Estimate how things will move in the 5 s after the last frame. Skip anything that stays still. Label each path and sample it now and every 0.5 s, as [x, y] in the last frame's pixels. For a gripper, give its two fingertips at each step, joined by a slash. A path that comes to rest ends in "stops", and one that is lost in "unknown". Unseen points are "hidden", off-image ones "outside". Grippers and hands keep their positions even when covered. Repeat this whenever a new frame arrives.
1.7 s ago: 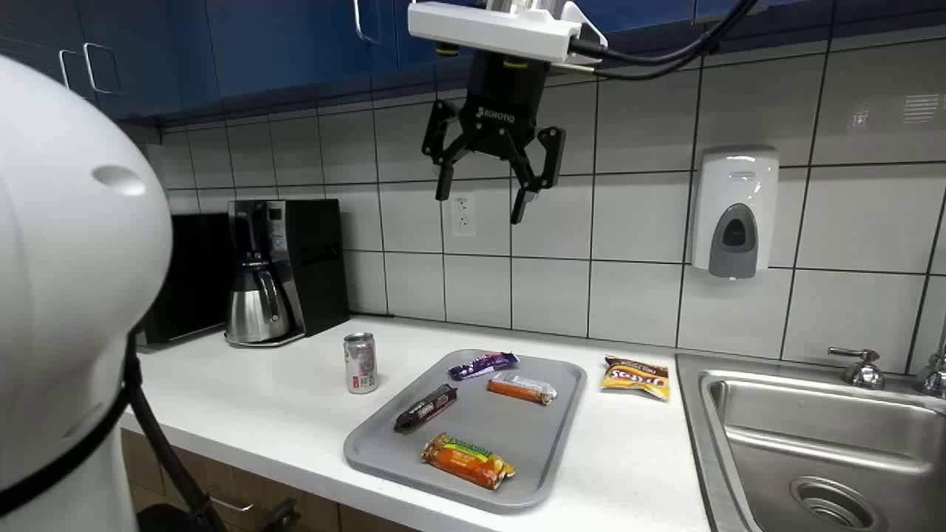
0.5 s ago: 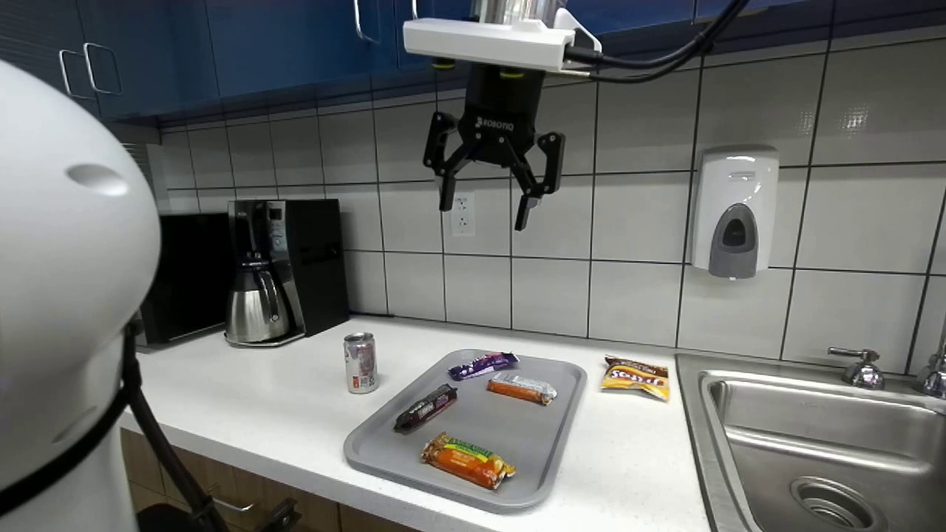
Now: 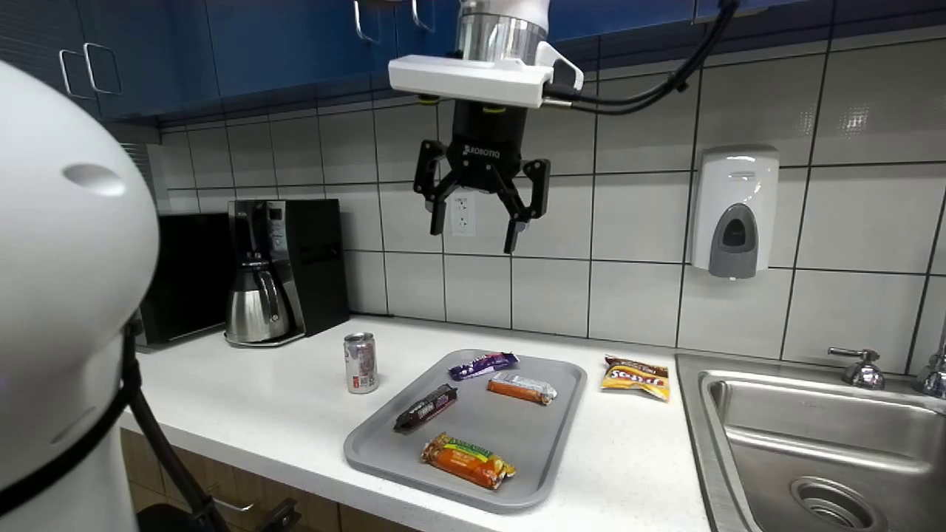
gripper: [510, 251]/[441, 236] [515, 277]/[450, 267] [516, 298]/[460, 290] [510, 318]/[462, 310] [506, 324]/[465, 314] [497, 328]/[462, 316] [496, 333]/[465, 321] [496, 342]/[467, 331] [499, 351]/[472, 340] [499, 361]/[473, 350] [500, 366]/[474, 355]

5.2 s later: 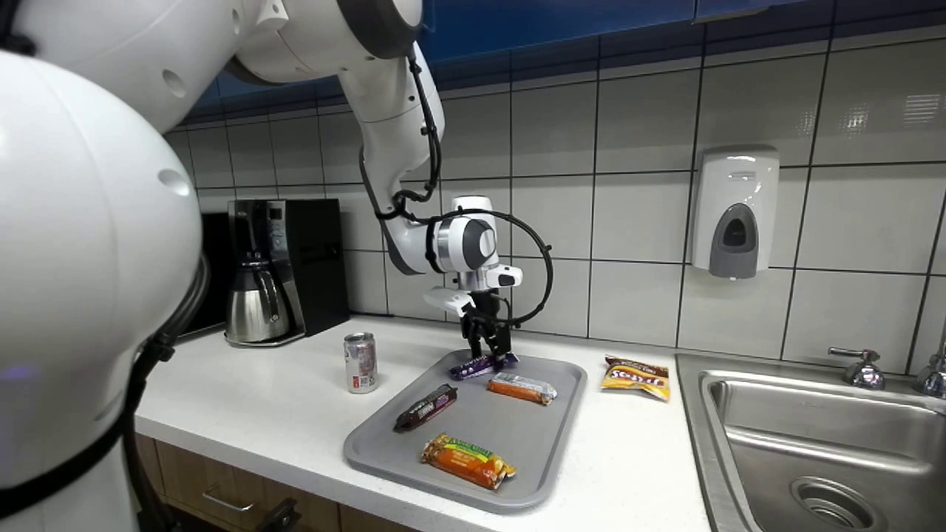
purple snack bar: [483, 365] [482, 364] [479, 352] [475, 337] [460, 324] [445, 318] [437, 325] [431, 339] [430, 349] stops
gripper: [500, 369]/[477, 359] [494, 368]/[486, 364] [494, 362]/[487, 359] [489, 340]/[483, 338] [471, 326]/[466, 323] [453, 317]/[448, 314] [448, 327]/[443, 324] [441, 340]/[435, 338] [441, 349]/[432, 344] [451, 342]/[428, 331] [463, 330]/[438, 318]

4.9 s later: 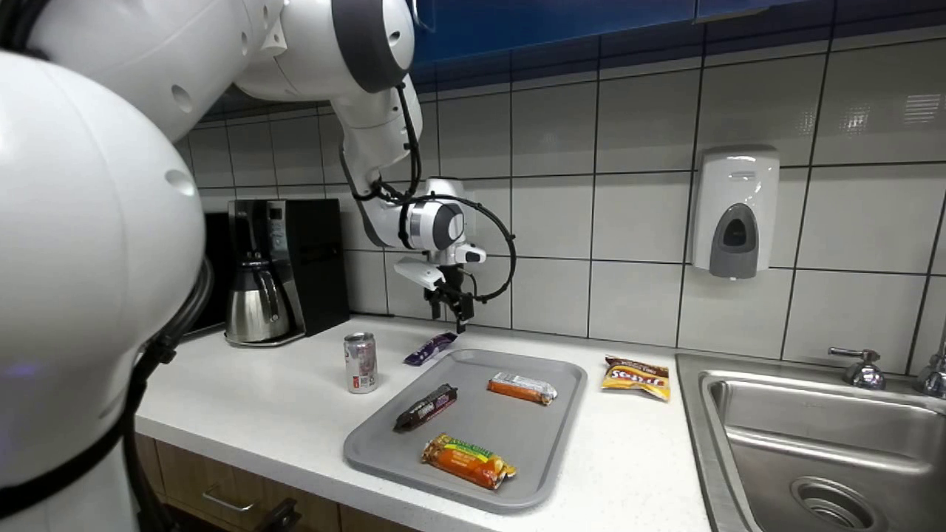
gripper: [461, 332]/[437, 319] [467, 320]/[442, 308] [469, 324]/[443, 312] [469, 333]/[440, 320] [462, 344]/[430, 331] [456, 360]/[423, 346] [454, 376]/[420, 361] [455, 391]/[421, 375] [455, 405]/[420, 388] [453, 410]/[419, 394] [443, 412]/[427, 405]

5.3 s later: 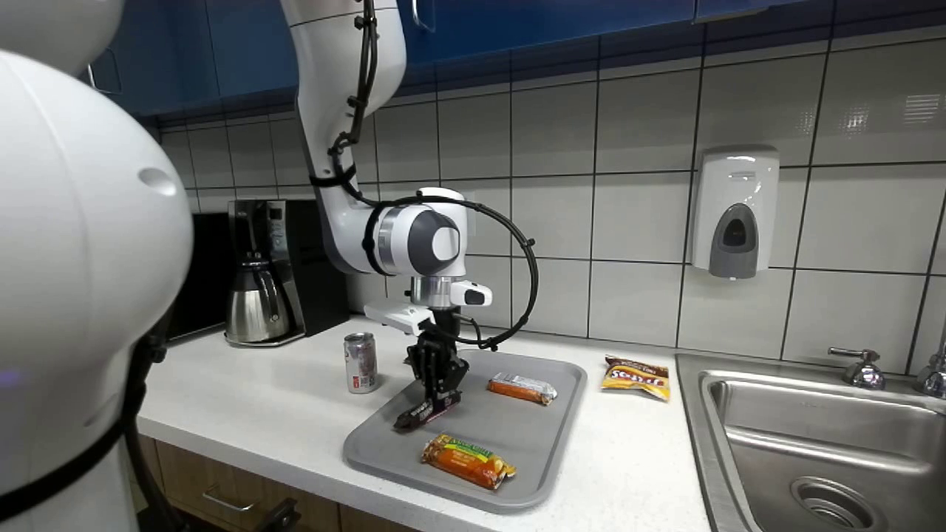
dark brown snack bar: [429, 409] [423, 395] [417, 381] [402, 371] [384, 365] [358, 365] [341, 371] [326, 381] [316, 387] [310, 401] [308, 409]
gripper: [438, 411]/[432, 407] [434, 404]/[428, 401] [426, 382]/[420, 380] [414, 372]/[408, 370] [396, 364]/[389, 362] [369, 365]/[363, 363] [354, 371]/[348, 369] [338, 381]/[332, 379] [328, 388]/[322, 386] [322, 401]/[316, 399] [321, 409]/[315, 407]

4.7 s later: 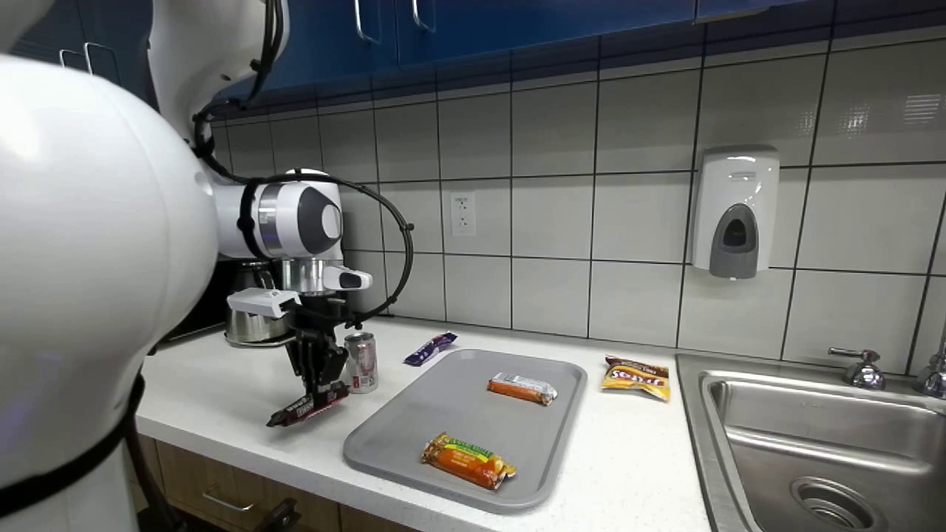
gripper: [321, 405]/[315, 403] [321, 411]/[315, 409] [325, 414]/[311, 410] [336, 406]/[305, 396] [345, 388]/[313, 378] [361, 372]/[330, 361] [388, 364]/[359, 351] [417, 366]/[393, 352] [435, 367]/[418, 351] [446, 373]/[437, 356] [442, 383]/[444, 364]

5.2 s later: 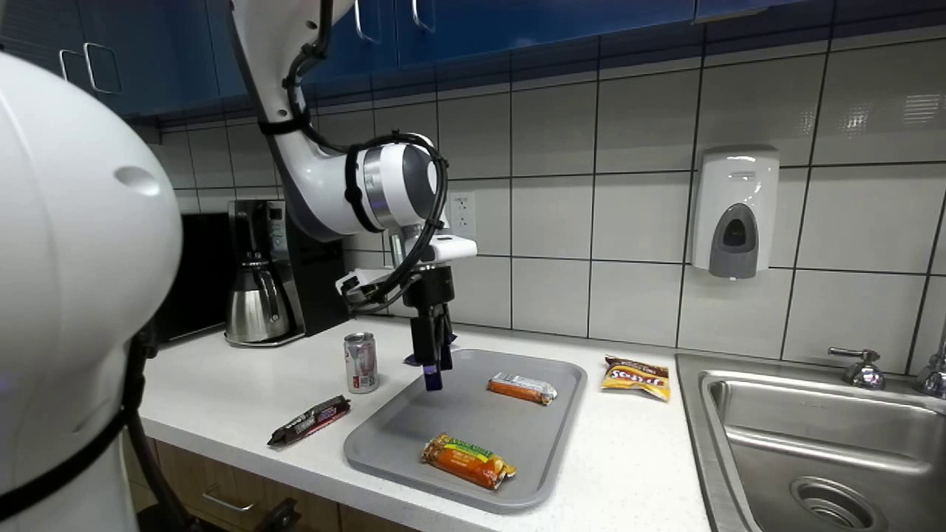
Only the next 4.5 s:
gripper: [438, 389]/[444, 370] [432, 409]/[448, 389] [437, 426]/[459, 405] [450, 436]/[473, 413] [455, 445]/[478, 419] [462, 457]/[484, 426] [456, 472]/[480, 438] [452, 479]/[477, 445] [456, 486]/[477, 457] [463, 479]/[475, 462]

